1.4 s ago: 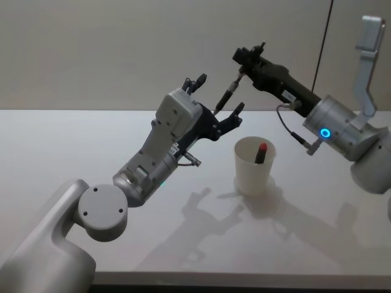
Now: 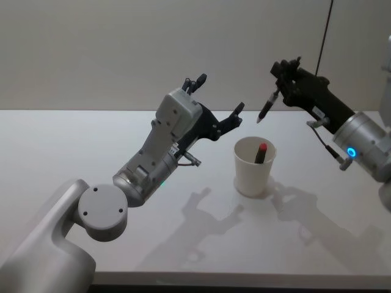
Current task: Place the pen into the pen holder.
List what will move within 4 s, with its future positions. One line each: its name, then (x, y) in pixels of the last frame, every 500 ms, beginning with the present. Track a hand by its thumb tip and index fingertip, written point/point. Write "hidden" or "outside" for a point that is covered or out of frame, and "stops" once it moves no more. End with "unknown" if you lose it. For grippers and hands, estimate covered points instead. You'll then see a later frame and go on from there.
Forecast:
black pen with silver tip: (272, 101) (273, 110) (274, 111) (279, 107) (276, 110) (267, 132) (256, 158) (249, 167) (248, 168)
black marker with red end: (258, 165) (258, 165) (258, 165) (258, 165) (258, 165) (253, 163) (248, 161) (245, 155) (245, 154)
right robot hand: (280, 81)/(275, 73) (279, 93)/(275, 85) (279, 96)/(275, 88) (282, 92)/(279, 85) (276, 95)/(274, 88) (267, 98)/(274, 90) (256, 99)/(275, 92) (250, 101)/(280, 91) (248, 101)/(282, 89)

